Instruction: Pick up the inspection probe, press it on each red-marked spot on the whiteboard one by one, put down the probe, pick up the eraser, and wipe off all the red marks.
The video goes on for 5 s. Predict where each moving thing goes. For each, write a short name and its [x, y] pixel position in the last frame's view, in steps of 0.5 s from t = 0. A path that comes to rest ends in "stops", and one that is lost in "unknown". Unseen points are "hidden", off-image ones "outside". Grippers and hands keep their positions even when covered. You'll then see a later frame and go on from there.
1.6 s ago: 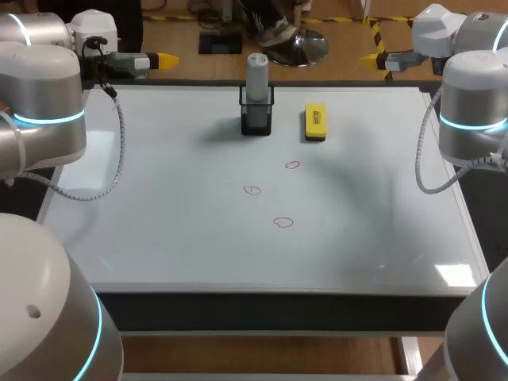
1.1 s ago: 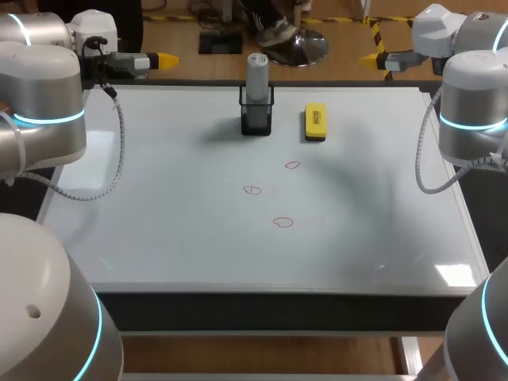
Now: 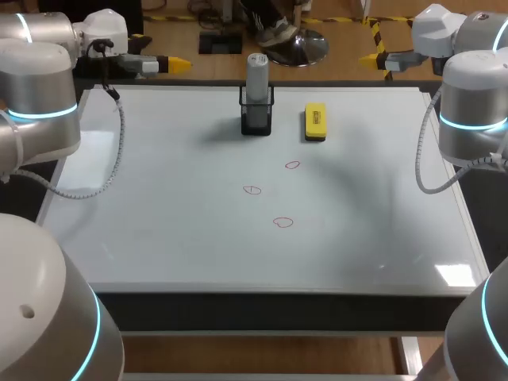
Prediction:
grey cylindrical inspection probe: [257, 92] [257, 92] [257, 92] [257, 92] [257, 92] [257, 92] [257, 89] [257, 83] [256, 64] [252, 46] [221, 45]
robot's left gripper: [169, 50] [198, 52] [225, 62] [245, 70] [259, 74] [263, 72] [263, 71] [263, 65] [262, 46] [258, 28] [226, 27]

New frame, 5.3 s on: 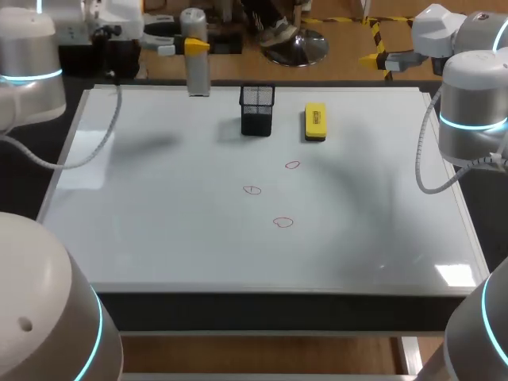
grey cylindrical inspection probe: [196, 52] [171, 64] [162, 72] stops
robot's left gripper: [202, 34] [176, 46] [166, 53] stops
robot's right gripper: [385, 43] [385, 43] [385, 43] [385, 43] [372, 59] [368, 67] [359, 67] [358, 63] [350, 73] [335, 89] [327, 109]

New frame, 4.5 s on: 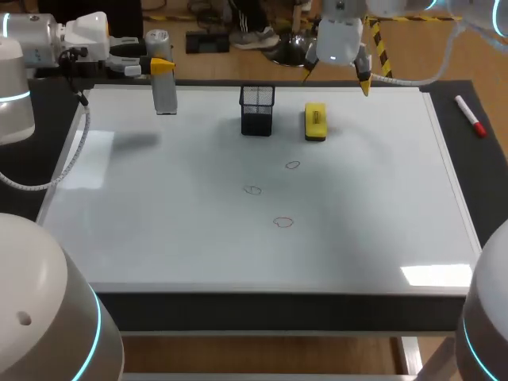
grey cylindrical inspection probe: [162, 72] [162, 72] [162, 72] [162, 72] [162, 72] [162, 72] [162, 72] [162, 72] [165, 76] [173, 84] [181, 93]
yellow whiteboard eraser: [315, 121] [315, 121] [315, 121] [315, 121] [332, 120] [349, 119] [370, 122] [394, 131] [404, 137] stops
robot's left gripper: [167, 53] [167, 53] [167, 53] [167, 53] [167, 53] [167, 53] [167, 53] [167, 53] [167, 53] [167, 53] [181, 71]
robot's right gripper: [335, 89] [327, 109] [322, 116] [319, 119] [322, 121] [343, 115] [373, 120] [401, 133] [408, 137] stops

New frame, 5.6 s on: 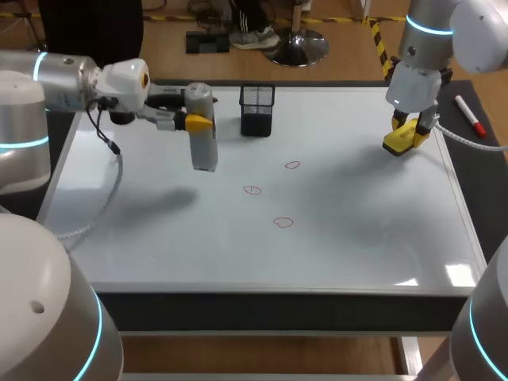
grey cylindrical inspection probe: [202, 126] [227, 145] [240, 151] [246, 152] [248, 154] [249, 154] [247, 153] [219, 156] [183, 164] [147, 178] [130, 182]
robot's left gripper: [208, 109] [233, 129] [247, 135] [254, 136] [256, 138] [257, 138] [254, 137] [227, 139] [190, 146] [150, 158] [125, 163]

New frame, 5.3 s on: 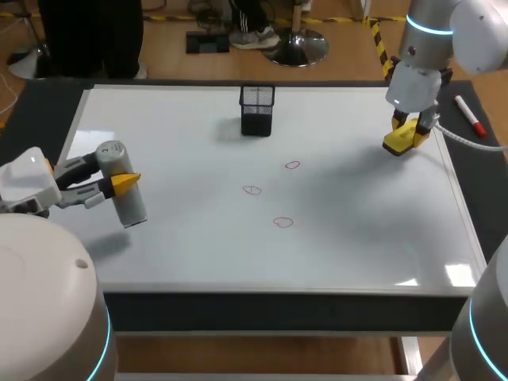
yellow whiteboard eraser: [405, 137] [403, 138] [374, 148] [332, 160] [296, 169] [265, 177] [239, 184] [237, 186] [246, 185] [261, 185] [273, 173]
robot's right gripper: [408, 137] [408, 137] [378, 149] [337, 160] [296, 170] [263, 179] [239, 181] [238, 185] [248, 184] [264, 182] [275, 171]

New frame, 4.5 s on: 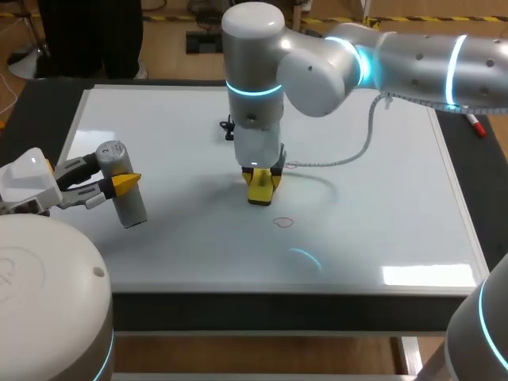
yellow whiteboard eraser: [261, 185] [273, 173] [306, 161] [349, 157] [392, 152] [407, 153] [413, 154] [413, 154] [402, 156] [345, 166] [303, 173]
robot's right gripper: [264, 182] [275, 171] [309, 159] [359, 152] [396, 151] [414, 155] [415, 155] [415, 155] [406, 155] [345, 166] [301, 174]

